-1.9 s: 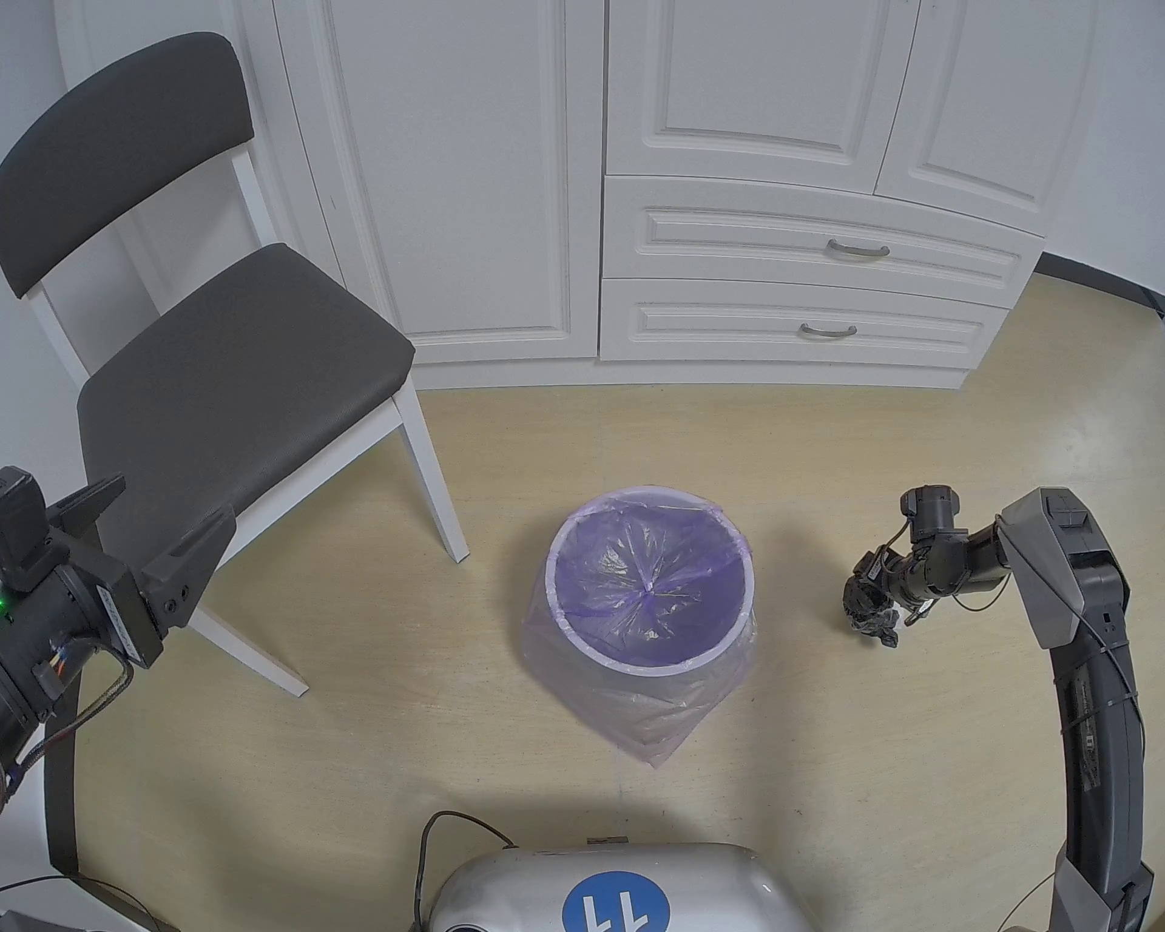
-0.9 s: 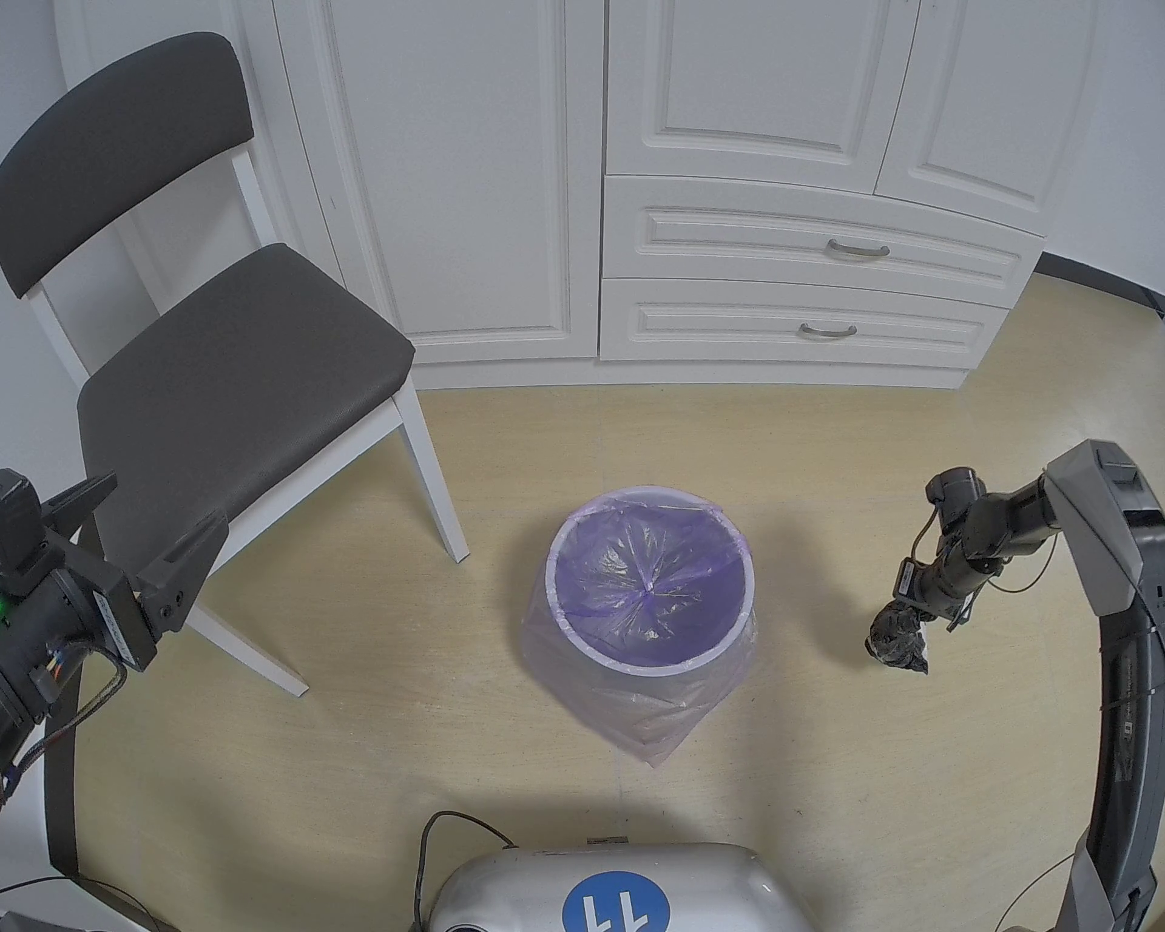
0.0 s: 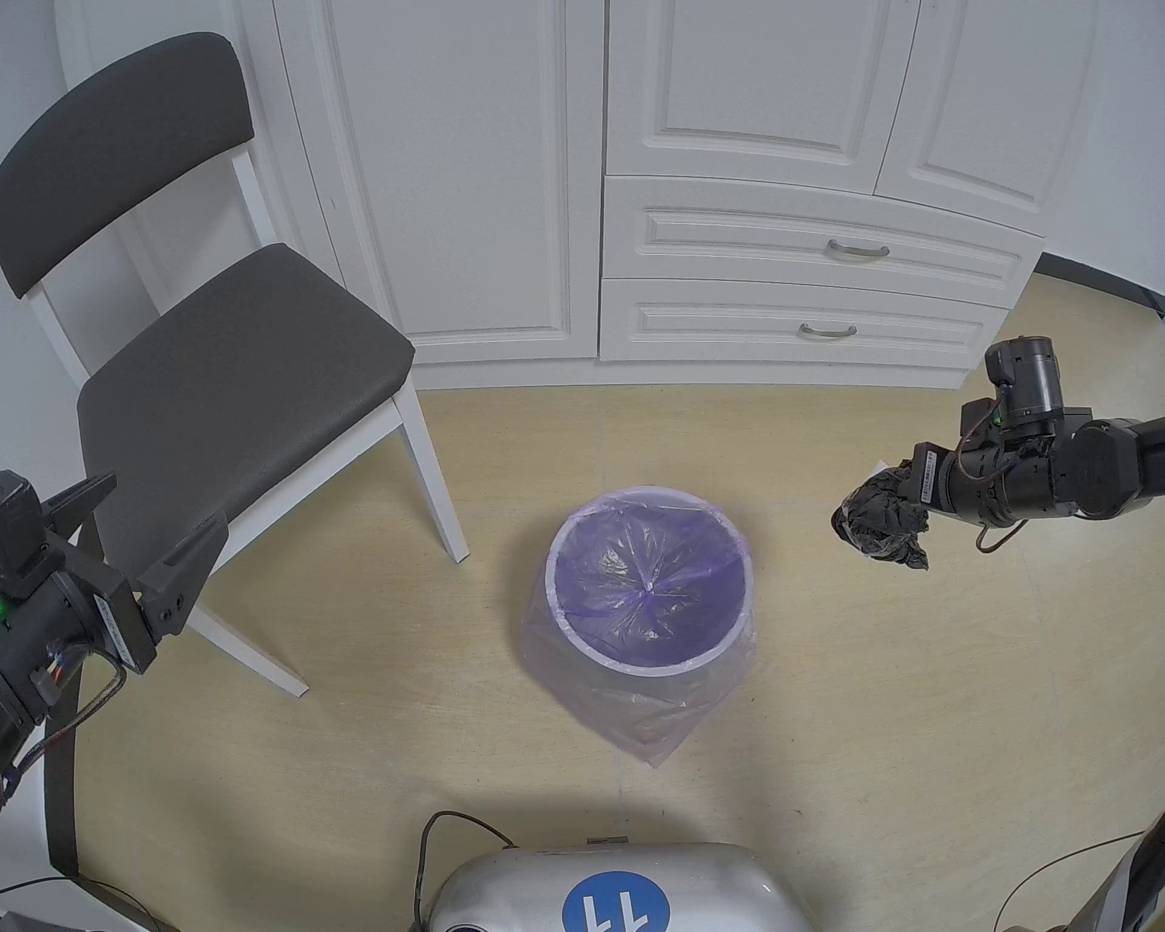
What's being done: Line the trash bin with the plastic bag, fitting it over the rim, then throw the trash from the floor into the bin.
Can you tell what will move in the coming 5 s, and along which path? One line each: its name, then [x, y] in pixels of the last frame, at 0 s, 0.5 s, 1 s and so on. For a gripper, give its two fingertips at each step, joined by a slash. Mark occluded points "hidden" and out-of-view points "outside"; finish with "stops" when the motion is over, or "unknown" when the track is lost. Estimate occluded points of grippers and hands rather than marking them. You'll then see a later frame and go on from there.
crumpled black plastic wrapper: [883, 517] [892, 546] [868, 530] [845, 499] [799, 468] [683, 521] [640, 578] [642, 612] stops
robot's right gripper: [903, 494]/[908, 495] [915, 530]/[920, 530] [895, 509]/[899, 510] [875, 472]/[880, 474] [826, 435]/[831, 438] [706, 486]/[711, 489] [651, 557]/[656, 560] [672, 611]/[676, 614] [668, 581]/[672, 584] [655, 599]/[660, 602] [654, 605]/[658, 608]

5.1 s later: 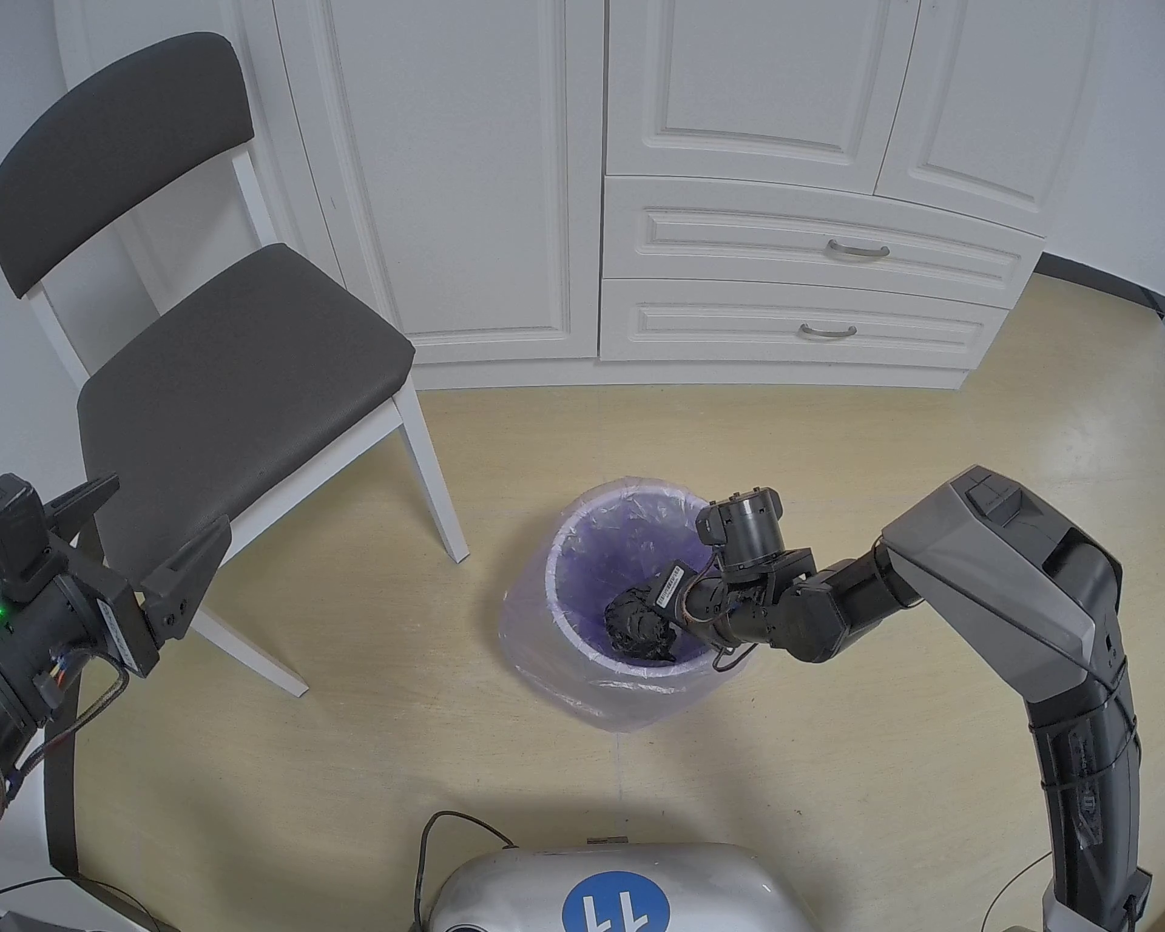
robot's right gripper: [656, 607]/[660, 610] [659, 613]/[664, 616] [654, 604]/[658, 607] [651, 591]/[655, 594] [653, 616]/[657, 618] [658, 598]/[663, 601] [661, 582]/[666, 586] [639, 565]/[690, 599] [630, 550]/[702, 596] [655, 570]/[738, 594] [740, 526]/[823, 509]

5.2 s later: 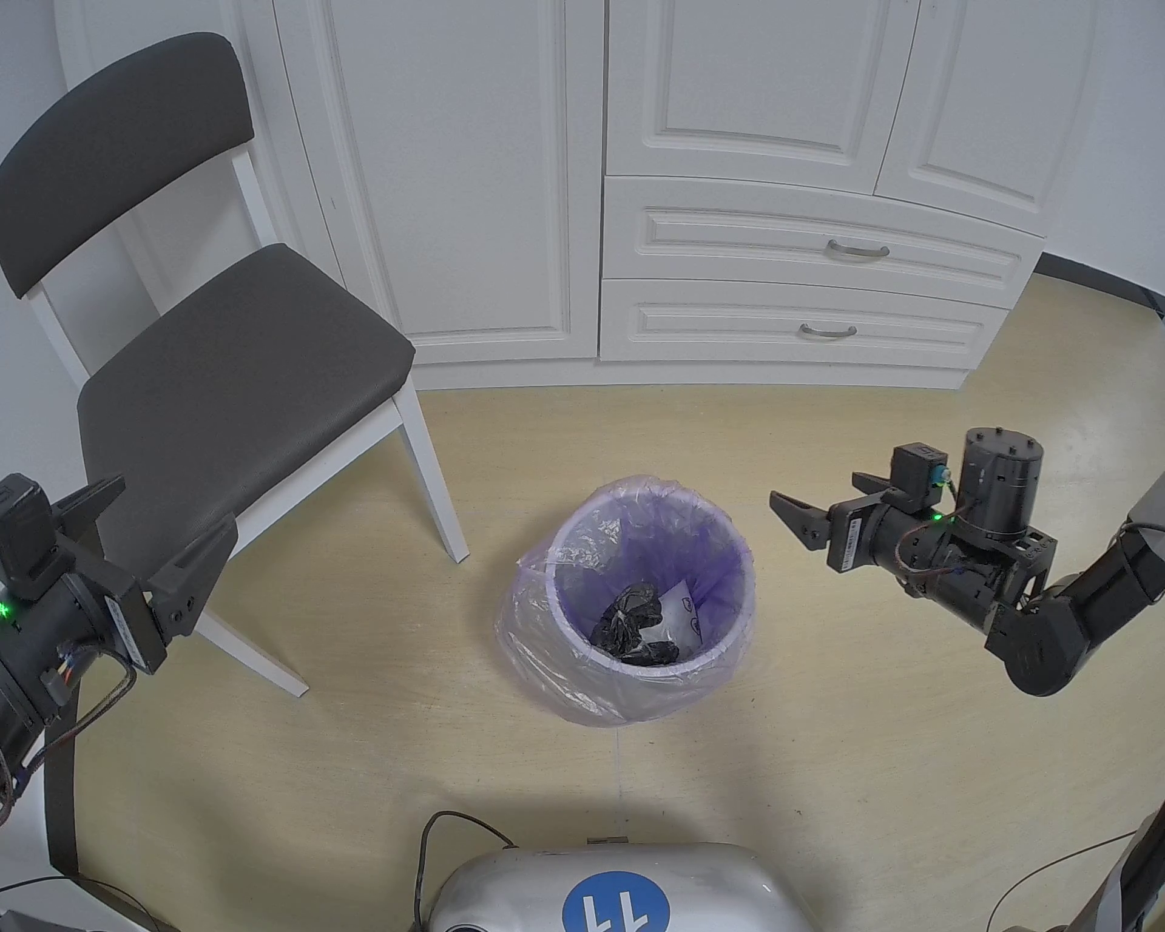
robot's left gripper: [125, 487]/[232, 528] [121, 476]/[223, 493] [123, 488]/[221, 498] [96, 500]/[191, 507] [65, 529]/[158, 536] [43, 543]/[133, 561] outside/[51, 543] outside outside stops
robot's right gripper: [777, 498]/[855, 479] [837, 499]/[910, 477] [877, 522]/[948, 490] [906, 631]/[977, 592] [980, 564]/[1048, 559] [1045, 555]/[1108, 554] [1111, 562]/outside outside outside stops

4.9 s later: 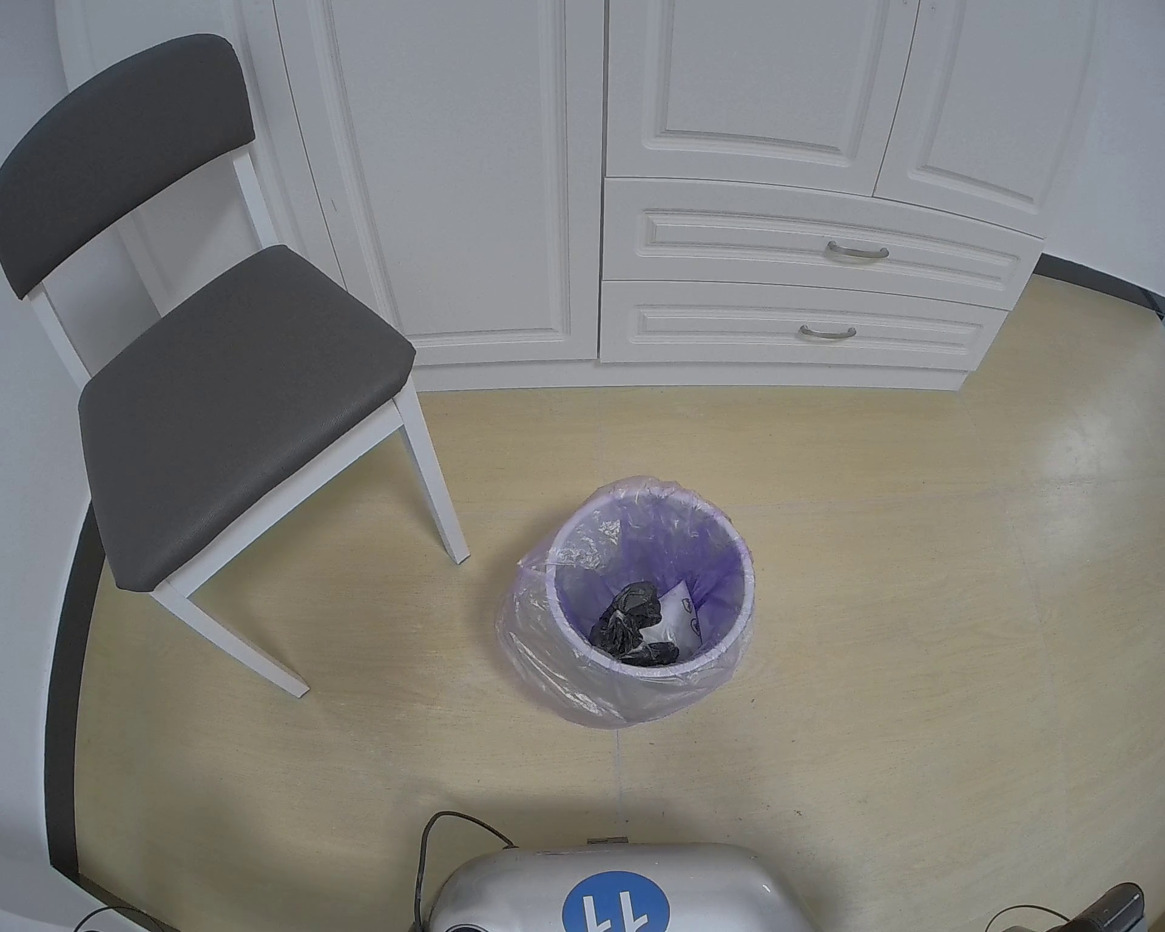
robot's left gripper: outside outside outside outside/[27, 759] [29, 767]/[111, 806] [36, 774]/[118, 811] [49, 783]/[132, 823] stops
robot's right gripper: outside outside outside outside [1145, 742]/outside [1115, 761]/outside [1102, 774]/[1164, 734] [1101, 775]/[1163, 735] [1090, 787]/[1154, 742] [1081, 796]/[1144, 756] [1079, 798]/[1142, 757]

